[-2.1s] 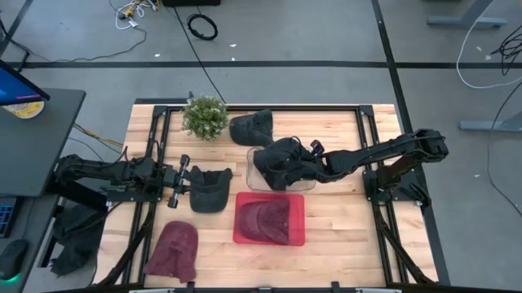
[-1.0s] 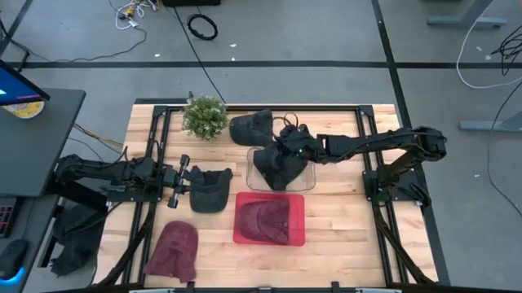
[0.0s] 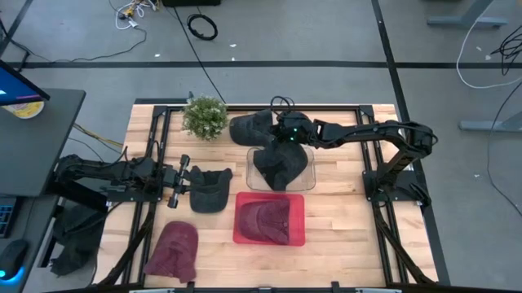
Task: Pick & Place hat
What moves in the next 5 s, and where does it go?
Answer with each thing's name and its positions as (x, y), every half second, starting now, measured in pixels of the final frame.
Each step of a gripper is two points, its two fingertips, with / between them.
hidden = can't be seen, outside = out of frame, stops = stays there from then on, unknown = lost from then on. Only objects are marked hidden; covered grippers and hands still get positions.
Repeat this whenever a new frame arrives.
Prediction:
robot's right gripper: (268, 130)/(271, 127) (265, 122)/(267, 120) (257, 127)/(259, 125) (253, 129)/(260, 122) (252, 130)/(259, 123) (252, 130)/(258, 124) (251, 130)/(256, 124) (253, 129)/(255, 124) (248, 128)/(249, 126) (245, 120)/(245, 119) (243, 122)/(249, 117)

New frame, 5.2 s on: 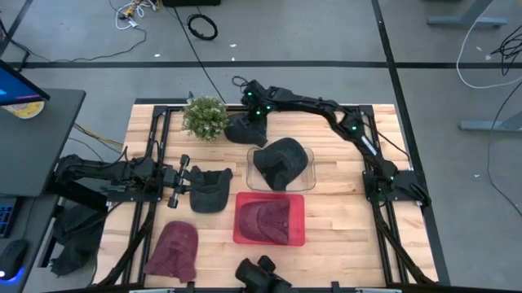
black cap: (246, 128) (245, 126) (245, 124) (257, 120) (269, 115) (276, 123) (276, 146) (274, 159) (273, 166) stops
robot's right gripper: (241, 125)/(247, 120) (245, 124)/(250, 120) (242, 120)/(242, 120) (254, 102)/(254, 102) (272, 101)/(272, 101) (276, 128)/(276, 128) (275, 153)/(275, 153) (276, 164)/(276, 164) (281, 169)/(281, 169) (278, 178)/(278, 177) (276, 177)/(280, 174)

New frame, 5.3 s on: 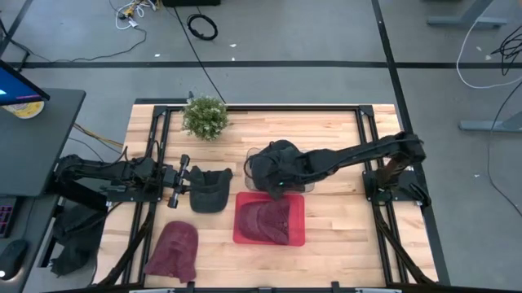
robot's left gripper: (204, 185)/(203, 188) (204, 185)/(203, 188) (204, 185)/(203, 188) (204, 185)/(203, 188) (204, 185)/(203, 188) (204, 185)/(203, 188) (204, 185)/(203, 188) (204, 185)/(203, 188) (204, 185)/(203, 188) (187, 183)/(185, 186) (150, 207)/(146, 209)
robot's right gripper: (276, 181)/(281, 175) (280, 180)/(282, 171) (302, 186)/(297, 177) (324, 176)/(320, 166) (337, 179)/(333, 169) (334, 182)/(330, 172) (323, 177)/(321, 168) (321, 181)/(320, 172) stops

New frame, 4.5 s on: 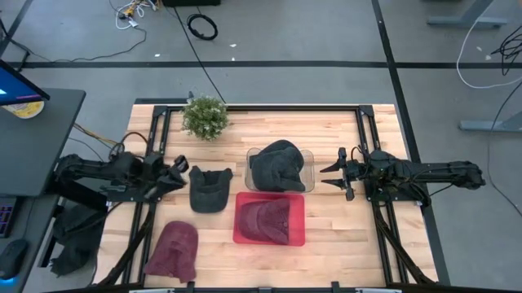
robot's left gripper: (187, 183)/(185, 186) (150, 207)/(146, 209) (163, 264)/(159, 267) (169, 262)/(168, 265) (171, 262)/(170, 266) (178, 263)/(177, 266) (177, 256)/(177, 259) (171, 253)/(171, 263) (165, 237)/(165, 247) (167, 235)/(167, 244) (169, 240)/(169, 240)

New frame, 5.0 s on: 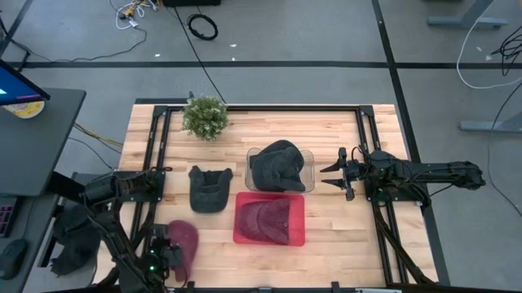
maroon cap: (175, 250) (185, 256) (200, 247) (218, 225) (257, 216) (266, 225) (269, 221) (272, 217) stops
robot's left gripper: (169, 240)/(169, 240) (183, 245)/(183, 246) (200, 240)/(200, 240) (218, 221)/(218, 221) (257, 213)/(257, 213) (270, 221)/(270, 221) (273, 207)/(272, 208) (276, 198)/(270, 201) (236, 183)/(234, 192) (208, 182)/(209, 191) (204, 179)/(205, 188)

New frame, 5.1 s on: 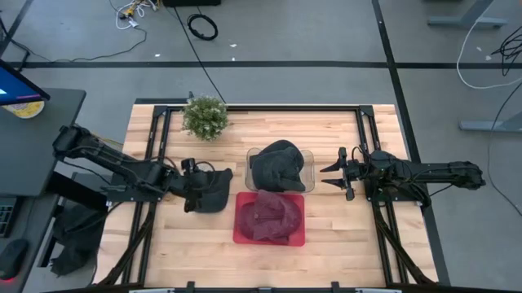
black cap: (210, 190) (211, 190) (216, 185) (228, 173) (246, 162) (269, 160) (280, 158) (285, 153) (290, 155) (288, 161) (287, 160)
robot's left gripper: (205, 180)/(206, 189) (204, 186)/(205, 195) (209, 195)/(209, 195) (220, 179)/(220, 179) (238, 168)/(238, 168) (263, 167)/(263, 167) (274, 162)/(274, 162) (281, 161)/(281, 161) (284, 164)/(284, 164) (289, 170)/(289, 171) (289, 172)/(290, 174)

